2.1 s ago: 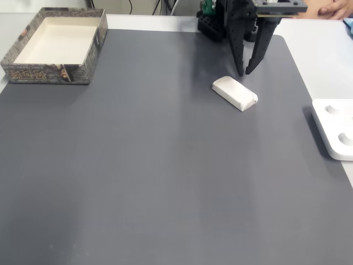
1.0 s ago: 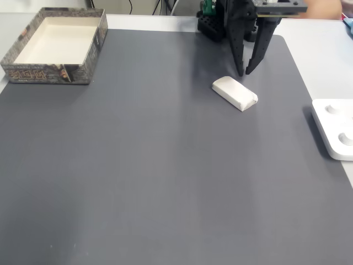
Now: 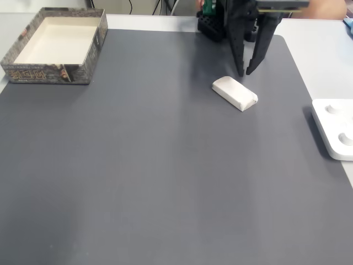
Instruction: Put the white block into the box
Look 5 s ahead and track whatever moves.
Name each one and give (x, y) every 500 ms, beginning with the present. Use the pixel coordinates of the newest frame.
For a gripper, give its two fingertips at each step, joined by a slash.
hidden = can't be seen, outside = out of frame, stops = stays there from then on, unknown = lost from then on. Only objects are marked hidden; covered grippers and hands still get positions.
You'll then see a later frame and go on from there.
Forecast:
black robot gripper: (242, 76)/(248, 75) (239, 55)/(246, 52) (236, 58)/(243, 56) (232, 66)/(239, 63) (228, 75)/(235, 72) (227, 74)/(232, 70) (223, 72)/(236, 66) (219, 78)/(241, 62) (218, 87)/(243, 69) (222, 91)/(245, 74) (224, 94)/(247, 74)

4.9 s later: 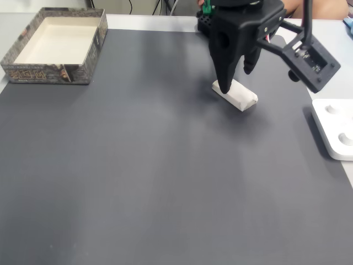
white block: (235, 93) (235, 93) (235, 93) (235, 93) (235, 93) (235, 93) (235, 90) (228, 64) (204, 45) (138, 24) (62, 2)
black robot gripper: (224, 93)/(248, 74) (222, 95)/(245, 76) (221, 99)/(243, 81) (221, 100)/(242, 83) (222, 102)/(243, 85) (223, 102)/(243, 86) (226, 97)/(243, 82) (216, 70)/(236, 57) (190, 49)/(212, 39) (124, 25)/(150, 22) (50, 0)/(78, 5)

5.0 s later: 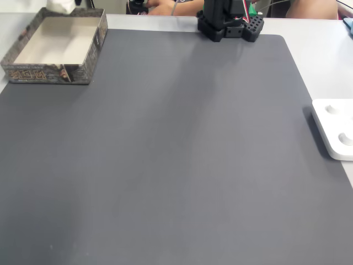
white block: (62, 2) (58, 23) (58, 31) (59, 40) (60, 47) (60, 49) stops
black robot gripper: (50, 0)/(78, 5) (47, 20)/(72, 26) (47, 27)/(71, 34) (48, 36)/(72, 41) (48, 43)/(74, 48) (47, 46)/(76, 50) (46, 49)/(79, 52) (40, 31)/(77, 37) (46, 3)/(83, 10) outside outside

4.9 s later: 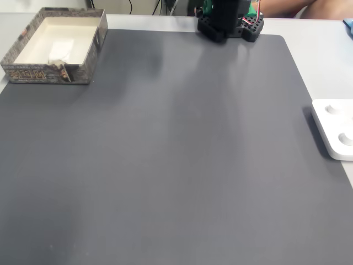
black robot gripper: outside outside (252, 52)/(259, 50) (242, 61)/(248, 58) (237, 71)/(243, 69) (238, 76)/(245, 74) (237, 76)/(245, 75) (237, 76)/(243, 74) (239, 76)/(245, 74) (241, 76)/(247, 74) (245, 76)/(252, 74)

